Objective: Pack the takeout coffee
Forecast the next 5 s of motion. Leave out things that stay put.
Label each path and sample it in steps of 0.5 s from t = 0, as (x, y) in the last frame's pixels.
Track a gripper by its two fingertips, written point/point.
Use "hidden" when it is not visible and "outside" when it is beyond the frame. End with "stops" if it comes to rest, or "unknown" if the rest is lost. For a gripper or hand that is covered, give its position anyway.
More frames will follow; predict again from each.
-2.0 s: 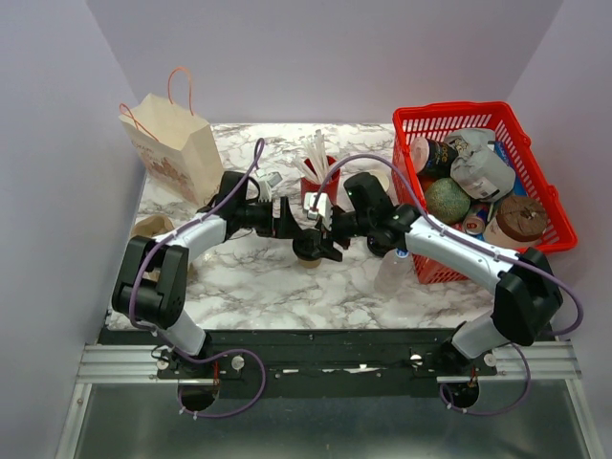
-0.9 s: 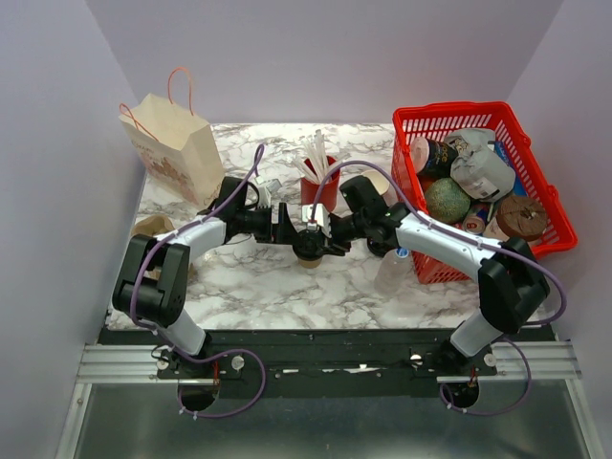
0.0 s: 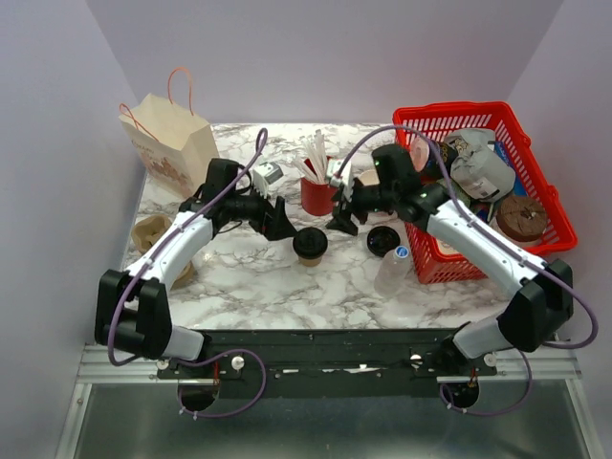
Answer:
paper coffee cup with black lid: (310, 247) (310, 247) (310, 247) (310, 247) (310, 247) (310, 245) (304, 243) (295, 230) (278, 224) (253, 231) (252, 235)
robot's left gripper: (282, 218)/(298, 233) (292, 222)/(300, 251) (304, 218)/(309, 249) (309, 214)/(312, 244) (314, 223)/(316, 253) (312, 223)/(316, 252) (302, 229)/(306, 257) (290, 220)/(297, 246) (274, 212)/(285, 234) (243, 225)/(258, 243) (241, 227)/(257, 244)
robot's right gripper: (327, 225)/(332, 199) (343, 185)/(357, 160) (352, 189)/(367, 163) (355, 190)/(370, 164) (354, 191)/(369, 165) (355, 194)/(370, 168) (355, 195)/(370, 169) (353, 195)/(367, 171) stops

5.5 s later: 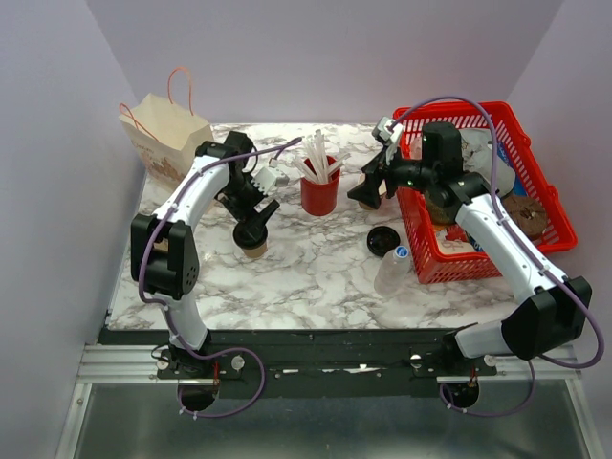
brown cardboard cup carrier: (163, 251) (163, 251) (163, 251) (163, 251) (163, 251) (163, 251) (163, 251) (163, 251) (163, 251) (163, 249) (176, 249)
robot's left gripper: (241, 219)/(258, 238) (247, 210)/(264, 229) (251, 173)/(273, 193) (244, 156)/(272, 173) (230, 170)/(254, 191) (140, 231)/(171, 235) (148, 252)/(176, 248) (152, 251)/(169, 247) (152, 249)/(167, 245) (155, 248)/(166, 245) (148, 239)/(159, 237)
robot's right gripper: (349, 193)/(362, 170) (348, 185)/(363, 161) (354, 147)/(378, 126) (350, 168)/(367, 144) (346, 168)/(359, 142) (335, 176)/(348, 153) (314, 192)/(319, 164) (317, 198)/(323, 171) stops

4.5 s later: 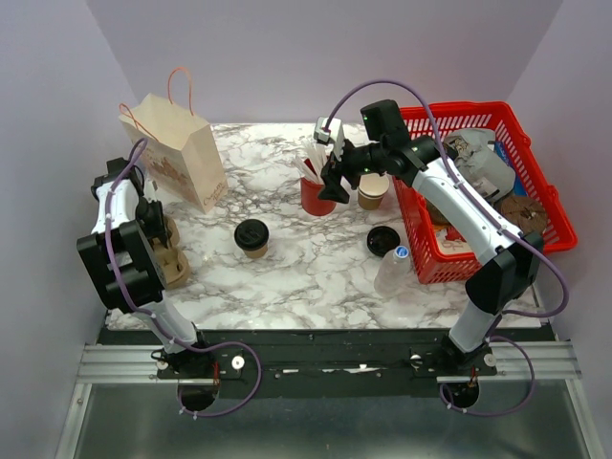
paper coffee cup with black lid: (251, 238) (251, 238) (251, 238) (251, 238) (251, 238) (251, 238) (251, 238) (251, 238) (251, 238) (250, 238) (236, 233)
brown cardboard cup carrier: (164, 249) (177, 249) (199, 254) (209, 256) (205, 260) stops
robot's left gripper: (155, 248)/(166, 245) (148, 238)/(160, 236) (192, 236)/(202, 236) (206, 254)/(215, 254) (197, 257)/(211, 256) (202, 251)/(221, 252) (230, 237)/(252, 253) (248, 221)/(267, 241) (243, 217)/(263, 238) (240, 218)/(261, 239) (224, 215)/(247, 233)

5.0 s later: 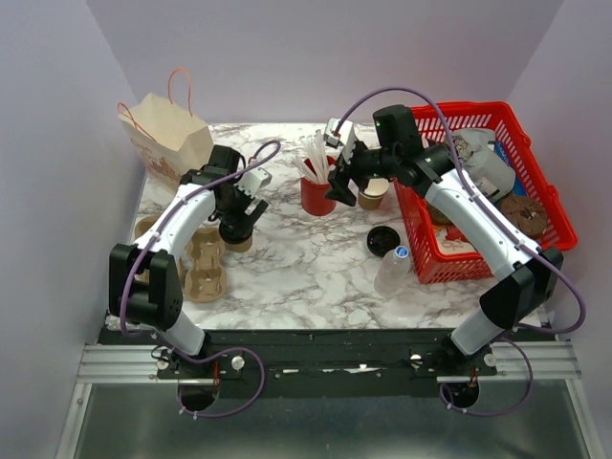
paper bag with orange handles: (177, 153) (177, 153) (177, 153) (177, 153) (177, 153) (177, 153) (177, 153) (177, 154) (178, 155) (177, 157) (189, 154)
robot's left gripper: (224, 215)/(247, 233) (214, 207)/(238, 224) (218, 195)/(243, 212) (162, 106)/(200, 118) (128, 107)/(167, 110) (112, 144)/(148, 134) (136, 150)/(162, 140) (142, 131)/(147, 129) (145, 136)/(157, 132) (150, 145)/(152, 144) (159, 134)/(159, 134)
robot's right gripper: (325, 195)/(334, 166) (325, 195)/(334, 166) (324, 197)/(333, 167) (324, 187)/(335, 159) (331, 178)/(343, 150) (326, 178)/(339, 151) (329, 186)/(341, 160) stops

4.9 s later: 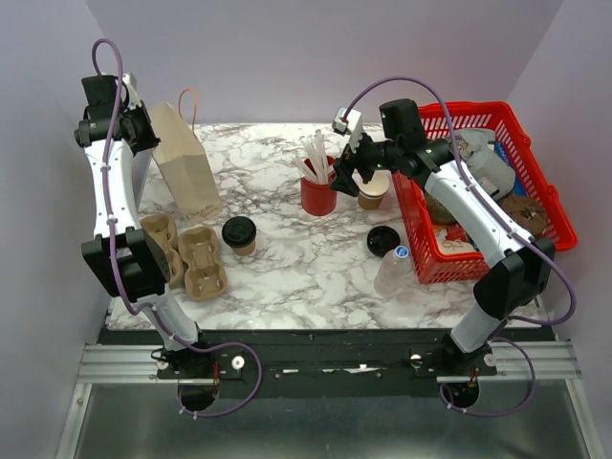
paper bag with orange handles: (184, 162) (213, 121) (228, 112) (260, 146) (292, 180) (294, 188) (288, 200) (296, 210) (305, 213) stops
robot's left gripper: (156, 141)/(156, 141) (186, 104)/(186, 104) (199, 95)/(199, 95) (229, 117)/(229, 117) (283, 180)/(283, 180) (280, 174)/(280, 174) (266, 179)/(266, 179) (289, 206)/(289, 206) (308, 198)/(308, 198) (317, 158)/(318, 196) (256, 116)/(280, 151)
robot's right gripper: (330, 186)/(341, 160) (343, 162)/(359, 139) (347, 146)/(366, 124) (358, 135)/(379, 115) (369, 129)/(391, 109) (372, 133)/(394, 114) (370, 132)/(392, 113) (369, 134)/(390, 114) (366, 140)/(384, 118) (358, 164)/(362, 135) (335, 173)/(336, 144)

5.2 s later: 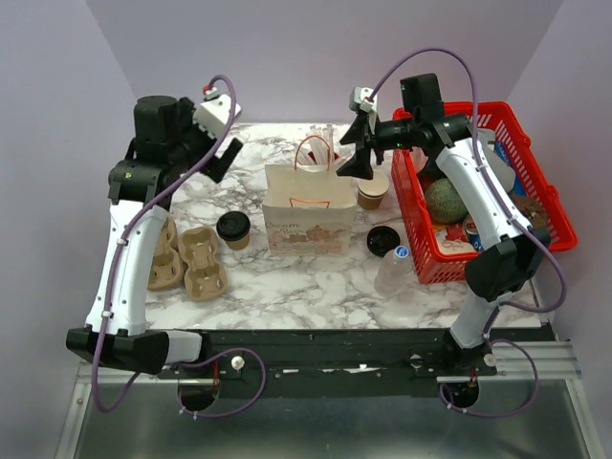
brown cardboard cup carrier: (202, 263) (202, 263) (202, 263) (202, 263) (202, 263) (203, 263) (205, 263) (203, 257) (197, 237) (194, 198) (208, 137)
robot's left gripper: (202, 132)/(232, 158) (187, 224)/(215, 232) (191, 250)/(212, 248) (194, 257)/(211, 255) (196, 259)/(211, 257) (196, 261)/(210, 259) (199, 261)/(211, 260) (199, 258)/(210, 257) (196, 241)/(206, 241) (186, 196)/(197, 199) (207, 123)/(217, 130)
robot's right gripper: (337, 172)/(340, 143) (339, 151)/(352, 125) (345, 157)/(359, 130) (346, 158)/(361, 131) (345, 158)/(360, 132) (345, 158)/(360, 132) (345, 158)/(360, 132) (345, 158)/(360, 131) (345, 160)/(358, 133) (340, 167)/(346, 136) (323, 171)/(325, 141)

